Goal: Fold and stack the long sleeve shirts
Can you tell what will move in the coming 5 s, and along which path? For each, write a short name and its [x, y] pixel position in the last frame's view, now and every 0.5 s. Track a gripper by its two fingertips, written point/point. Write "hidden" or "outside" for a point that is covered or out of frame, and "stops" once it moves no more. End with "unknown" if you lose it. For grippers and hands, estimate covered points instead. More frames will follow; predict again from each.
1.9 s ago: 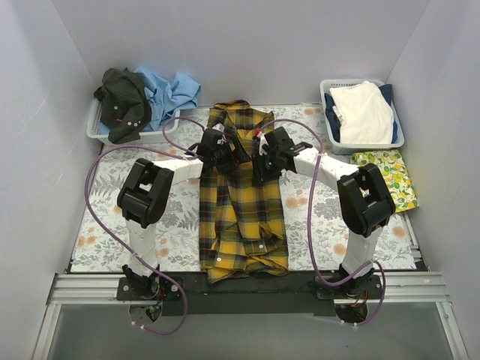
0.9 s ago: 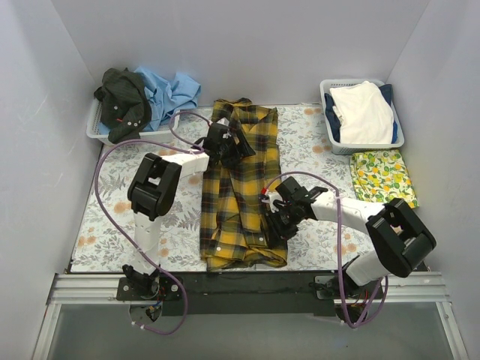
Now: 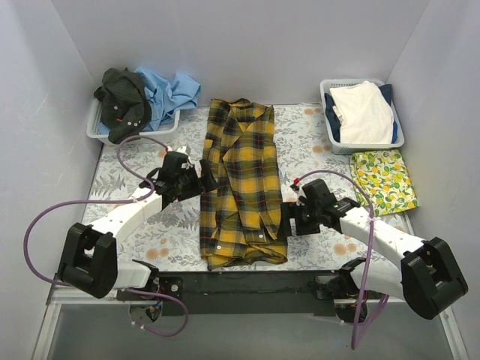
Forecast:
yellow plaid shirt: [242, 185] [242, 185] [241, 185] [240, 185] [240, 186] [239, 186] [240, 185] [241, 181] [241, 177] [241, 164] [243, 154]
robot's left gripper: [196, 193]/[218, 185] [196, 225]/[212, 210] [199, 239]/[212, 221] [202, 240]/[212, 226] [205, 245]/[217, 229] [211, 243]/[212, 241] [212, 239]/[213, 238] [211, 236]/[212, 234] [211, 214]/[212, 213] [214, 187]/[215, 186] [217, 167]/[222, 161]
robot's right gripper: [278, 235]/[296, 233] [271, 229]/[284, 231] [272, 232]/[281, 234] [271, 235]/[279, 237] [265, 235]/[276, 239] [262, 238]/[271, 240] [276, 247]/[276, 247] [277, 241]/[277, 241] [274, 221]/[274, 221] [271, 193]/[271, 193] [271, 170]/[275, 172]

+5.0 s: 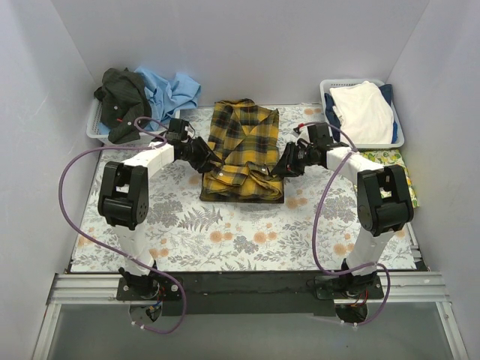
yellow plaid shirt: [243, 153] [243, 152] [243, 152] [243, 152] [243, 152] [244, 152] [244, 153] [243, 163] [242, 172] [241, 179] [241, 179]
robot's left gripper: [217, 168]/[222, 162] [205, 163]/[217, 150] [197, 182]/[210, 172] [208, 197]/[220, 191] [206, 198]/[218, 192] [204, 198]/[220, 191] [205, 201]/[221, 191] [201, 205]/[218, 192] [187, 224]/[204, 206] [192, 225]/[204, 208] [204, 214]/[208, 204]
robot's right gripper: [271, 172]/[274, 174] [277, 153]/[286, 158] [283, 195]/[288, 195] [259, 199]/[260, 198] [241, 158]/[242, 158] [255, 131]/[257, 131] [272, 176]/[276, 176] [271, 190]/[274, 190] [229, 229]/[231, 227] [227, 194]/[231, 192] [240, 170]/[244, 169]

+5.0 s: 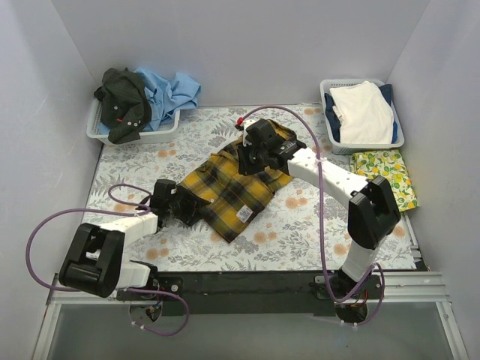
yellow plaid shirt: [241, 179] [240, 178] [230, 180] [228, 182] [225, 182] [221, 182] [220, 183] [220, 183] [219, 183] stops
robot's left gripper: [203, 214]/[209, 203] [202, 208]/[203, 207] [180, 196]/[182, 194] [178, 200]/[189, 190] [180, 200]/[183, 193] [176, 187]/[177, 186] [170, 173]/[171, 172] [169, 174]/[171, 173] [170, 175]/[171, 174] [171, 175]/[173, 173] [172, 172]/[174, 171]
robot's right gripper: [240, 171]/[244, 170] [250, 177]/[254, 176] [253, 200]/[258, 199] [233, 159]/[238, 157] [228, 172]/[231, 171] [228, 180]/[228, 180] [219, 189]/[219, 189] [214, 165]/[220, 163] [221, 175]/[223, 175] [213, 173]/[214, 173] [216, 165]/[226, 162]

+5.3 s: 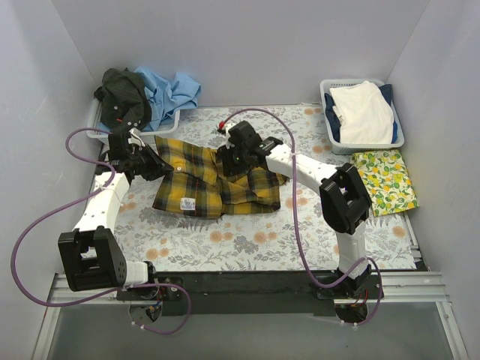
yellow plaid shirt: [215, 180] [213, 178] [214, 177] [215, 177] [216, 176] [219, 175] [224, 176] [237, 182] [248, 183] stops
robot's left gripper: [171, 169]/[172, 168] [170, 168]/[172, 167] [173, 166]/[175, 164] [179, 161]/[181, 159] [179, 159]/[181, 158] [185, 156]/[187, 155] [190, 153]/[192, 152] [232, 157]/[234, 157] [255, 165]/[275, 163] [242, 183]/[260, 184] [250, 206]/[264, 211]
robot's right gripper: [224, 174]/[230, 171] [220, 195]/[223, 194] [205, 203]/[207, 202] [209, 199]/[216, 196] [257, 162]/[268, 161] [277, 174]/[287, 173] [285, 183]/[287, 183] [280, 187]/[281, 187] [290, 191]/[296, 191] [272, 178]/[286, 179] [275, 181]/[275, 181]

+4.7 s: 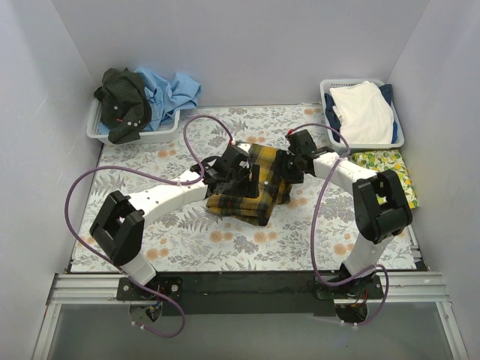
yellow plaid shirt: [250, 182] [251, 181] [259, 181] [263, 184] [265, 186] [266, 186] [252, 193] [231, 203] [222, 204] [232, 184] [235, 177]
robot's left gripper: [241, 191]/[258, 194] [251, 213]/[264, 218] [253, 222]/[266, 228] [237, 206]/[256, 212] [248, 198]/[268, 204] [231, 197]/[253, 205] [226, 200]/[250, 204] [198, 199]/[222, 195] [198, 193]/[221, 189] [212, 170]/[233, 170] [216, 164]/[235, 165]
robot's right gripper: [272, 181]/[285, 182] [276, 177]/[276, 177] [286, 187]/[286, 187] [285, 195]/[292, 197] [289, 167]/[293, 167] [290, 175]/[292, 175] [277, 201]/[279, 202] [246, 213]/[251, 212] [267, 209]/[285, 195] [265, 207]/[278, 187] [256, 215]/[262, 193]

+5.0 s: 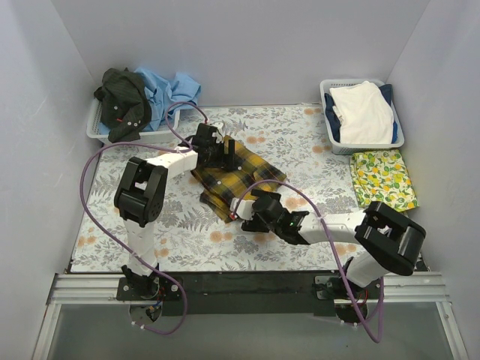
yellow plaid shirt: [235, 177] [235, 176] [234, 175] [222, 184] [214, 191] [224, 187] [234, 183] [243, 179] [249, 176] [256, 173] [261, 168]
robot's left gripper: [215, 165]/[235, 165] [216, 164]/[235, 164] [214, 163]/[233, 163] [180, 131]/[205, 127] [140, 140]/[165, 126] [122, 133]/[147, 117] [136, 148]/[160, 134] [177, 212]/[193, 202] [210, 184]/[224, 176] [235, 155]/[249, 148] [242, 141]/[256, 135]
robot's right gripper: [258, 216]/[264, 194] [246, 201]/[251, 181] [247, 198]/[247, 198] [230, 205]/[230, 205] [215, 210]/[215, 210] [254, 184]/[254, 184] [268, 186]/[268, 186] [271, 190]/[271, 190] [273, 190]/[273, 190] [280, 190]/[280, 190] [294, 170]/[297, 175]

